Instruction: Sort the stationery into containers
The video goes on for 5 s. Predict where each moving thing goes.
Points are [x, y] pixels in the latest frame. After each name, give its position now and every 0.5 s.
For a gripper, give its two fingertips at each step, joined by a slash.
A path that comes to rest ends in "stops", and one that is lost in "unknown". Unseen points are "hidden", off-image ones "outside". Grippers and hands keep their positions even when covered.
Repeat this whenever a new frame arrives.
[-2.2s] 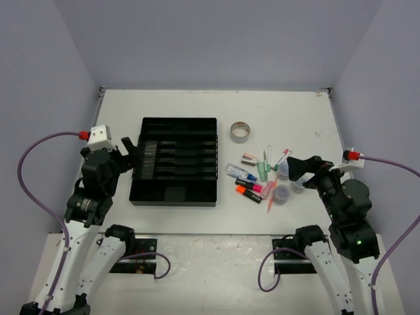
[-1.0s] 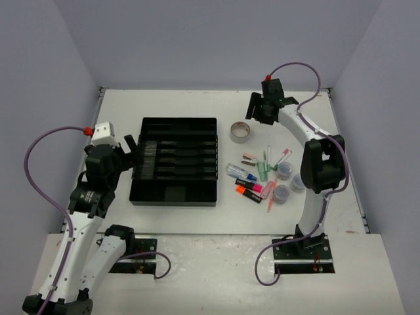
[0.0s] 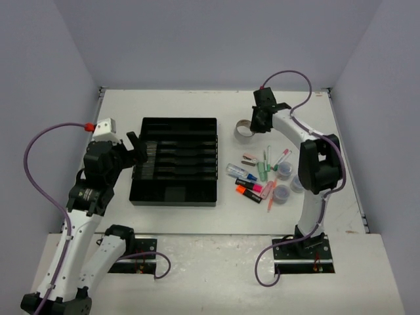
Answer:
tape roll: [245, 131] [223, 139] [213, 148] [210, 152] [207, 159] [194, 176] [184, 189] [181, 191] stops
robot's left gripper: [121, 150]/[146, 145] [191, 149]/[211, 154] [189, 146]/[205, 148] [200, 146]/[201, 146] [195, 154]/[196, 154] [178, 179]/[179, 179] [171, 185]/[172, 185] [169, 187]/[169, 187] [158, 186]/[177, 184] [149, 159]/[175, 157] [139, 164]/[165, 165]
robot's right gripper: [254, 131]/[254, 131] [224, 142]/[224, 142] [224, 145]/[224, 145] [224, 147]/[224, 147] [219, 150]/[244, 146] [241, 149]/[267, 147] [242, 152]/[268, 149] [241, 153]/[267, 150] [242, 153]/[268, 150] [232, 170]/[249, 161] [235, 172]/[243, 167]

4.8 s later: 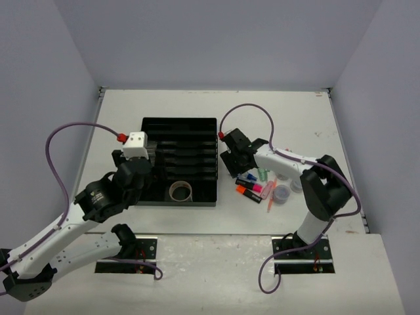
clear glue bottle with blue cap: [241, 173] [241, 173] [240, 173] [243, 165] [185, 138] [147, 145] [148, 160] [145, 163] [144, 163] hidden hidden
pink and black highlighter: [249, 185] [249, 185] [244, 193] stops
thin blue pen: [245, 180] [245, 180] [239, 186] stops
robot's left gripper: [137, 161]/[164, 161] [142, 163]/[168, 165] [140, 162]/[167, 164] [139, 162]/[166, 163] [116, 164]/[143, 158] [112, 164]/[138, 157] [109, 165]/[135, 157] [111, 164]/[138, 157] [133, 160]/[160, 159] [139, 160]/[166, 161] [139, 160]/[166, 162]
robot's right gripper: [234, 174]/[245, 167] [234, 171]/[242, 166] [235, 170]/[240, 167] [237, 160]/[242, 158] [182, 133]/[186, 133] [144, 139]/[149, 140] [141, 144]/[154, 149] [165, 130]/[184, 133] [242, 145]/[263, 139] [245, 158]/[260, 148] [248, 161]/[254, 157]

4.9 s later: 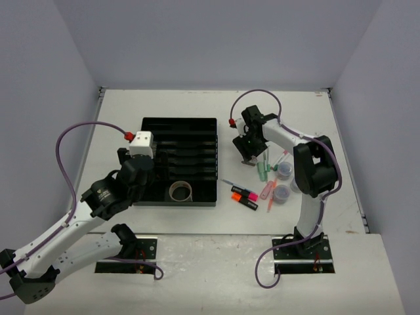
small pink stapler: [249, 159] [248, 159] [248, 159] [238, 148] [211, 155] [206, 153] [200, 156] hidden [205, 173] stops
robot's left gripper: [139, 160]/[166, 162] [139, 160]/[165, 161] [138, 160]/[165, 161] [148, 160]/[173, 162] [192, 147]/[207, 151] [207, 150]/[212, 151] [198, 149]/[204, 151] [215, 160]/[217, 166] [214, 167]/[215, 172] [208, 171]/[209, 176] [208, 170]/[210, 177]
robot's right gripper: [247, 162]/[255, 156] [247, 161]/[253, 157] [245, 163]/[252, 159] [242, 154]/[248, 151] [207, 167]/[211, 162] [203, 163]/[208, 158] [231, 167]/[252, 157] [249, 165]/[272, 158] [248, 167]/[271, 159] [243, 169]/[266, 160] [240, 169]/[262, 160]

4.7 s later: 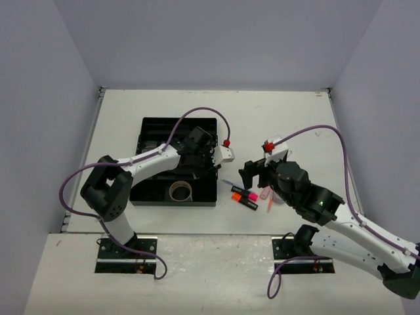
clear paper clip jar: hidden hidden hidden hidden hidden [284, 171] [282, 168] [273, 157] [259, 144] [198, 122] [199, 125]
robot's left gripper: [208, 171]/[209, 176] [208, 169]/[210, 176] [185, 128]/[204, 146] [139, 143]/[166, 147] [142, 157]/[167, 162] [144, 156]/[169, 161] [150, 157]/[174, 163] [152, 158]/[176, 165] [147, 156]/[171, 161] [138, 154]/[164, 157] [140, 154]/[165, 157]
robot's right gripper: [240, 170]/[263, 160] [240, 169]/[262, 160] [240, 171]/[260, 162] [237, 188]/[247, 182] [236, 190]/[248, 186] [268, 164]/[290, 172] [276, 162]/[294, 170] [280, 164]/[292, 169] [255, 138]/[268, 140] [191, 114]/[203, 113] [194, 121]/[211, 119]

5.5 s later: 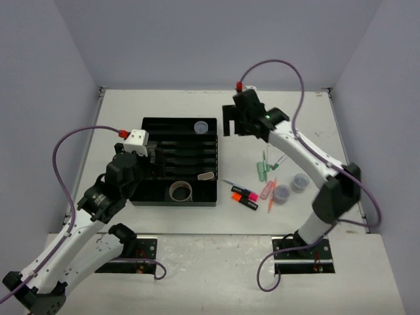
clear paper clip jar: [282, 194] [282, 194] [282, 194] [281, 192] [265, 174] [221, 139] [184, 121] [185, 126] [180, 126] stops
robot's left gripper: [139, 154]/[165, 157] [141, 154]/[166, 158] [145, 155]/[169, 159] [146, 154]/[170, 160] [144, 154]/[168, 159] [131, 152]/[157, 153] [131, 152]/[157, 153] [132, 152]/[158, 154] [131, 152]/[157, 154] [136, 154]/[162, 156] [139, 154]/[164, 157]
robot's right gripper: [228, 131]/[251, 129] [266, 181]/[290, 185] [271, 185]/[293, 192] [274, 188]/[288, 193] [272, 178]/[286, 182] [193, 122]/[206, 121] [180, 117]/[192, 116] [178, 121]/[197, 117] [216, 129]/[238, 128] [304, 159]/[323, 174] [294, 177]/[310, 189]

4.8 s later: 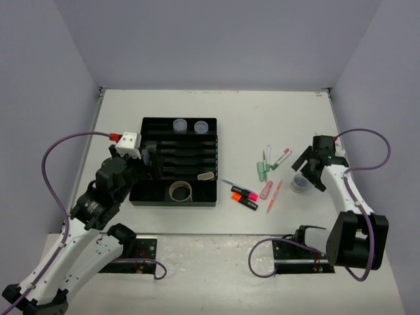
clear paper clip jar: [299, 183] [284, 173] [204, 132] [173, 118] [169, 123] [167, 126] stops
robot's left gripper: [138, 154]/[163, 157] [140, 154]/[165, 158] [137, 153]/[162, 156] [135, 153]/[160, 155] [134, 152]/[159, 154] [134, 152]/[159, 155] [135, 153]/[160, 155] [200, 150]/[221, 157] [270, 129]/[287, 139] [285, 140]/[294, 149] [283, 150]/[288, 156]
robot's right gripper: [298, 171]/[316, 185] [297, 175]/[308, 184] [222, 124]/[234, 126] [171, 118]/[182, 117] [165, 121]/[176, 121] [162, 123]/[177, 122] [169, 120]/[187, 118] [274, 139]/[295, 145] [294, 166]/[314, 172] [300, 175]/[319, 179] [301, 176]/[320, 179]

